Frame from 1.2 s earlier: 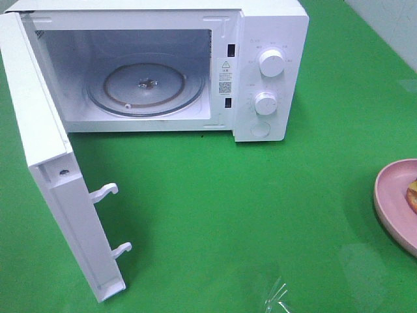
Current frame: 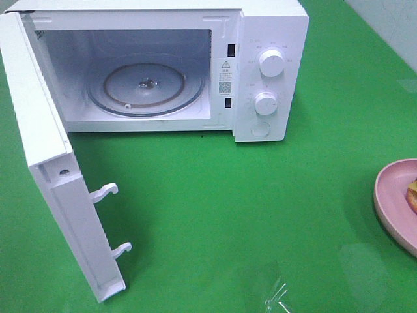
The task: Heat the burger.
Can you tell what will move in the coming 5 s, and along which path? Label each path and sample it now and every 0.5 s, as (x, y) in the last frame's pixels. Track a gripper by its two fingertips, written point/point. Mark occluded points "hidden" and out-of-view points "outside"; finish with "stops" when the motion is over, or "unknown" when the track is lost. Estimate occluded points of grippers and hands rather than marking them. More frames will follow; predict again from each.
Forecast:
white microwave door: (53, 143) (53, 143) (53, 143) (53, 143) (53, 143) (53, 143) (61, 140) (100, 120) (121, 103) (129, 88) (132, 83)
black robot gripper: outside outside outside outside outside outside (11, 117)/(13, 153) (63, 113)/(65, 142) (108, 101)/(114, 128) (148, 85)/(161, 110) (181, 74)/(195, 99)

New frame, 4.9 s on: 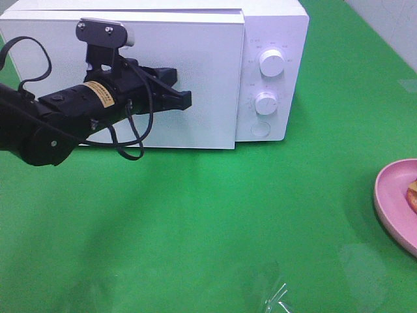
black robot gripper: (176, 76)/(190, 100) (203, 68)/(216, 95) (207, 67)/(220, 86) (215, 87)/(225, 106) (200, 139)/(195, 173) (128, 129)/(122, 177) (1, 91)/(9, 136) outside outside outside outside

